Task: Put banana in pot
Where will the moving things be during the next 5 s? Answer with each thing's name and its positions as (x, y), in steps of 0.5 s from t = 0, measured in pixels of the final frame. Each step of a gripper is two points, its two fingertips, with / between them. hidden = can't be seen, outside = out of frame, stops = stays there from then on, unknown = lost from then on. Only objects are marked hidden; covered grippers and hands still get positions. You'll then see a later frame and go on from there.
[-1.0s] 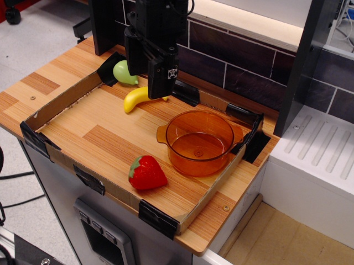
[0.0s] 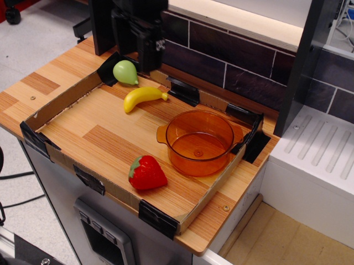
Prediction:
yellow toy banana: (142, 97) (142, 97) (142, 97) (142, 97) (142, 97) (145, 100) (137, 87) (156, 65) (189, 96) (194, 122) (193, 142)
black robot gripper: (125, 54)/(147, 71) (122, 61)/(143, 80) (124, 77)/(147, 98) (127, 84)/(149, 105) (129, 91)/(151, 113) (134, 100)/(147, 112) (126, 89)/(139, 100) (143, 65)/(157, 77) (175, 96)/(189, 108) (181, 118)/(198, 132) (184, 112)/(212, 137)

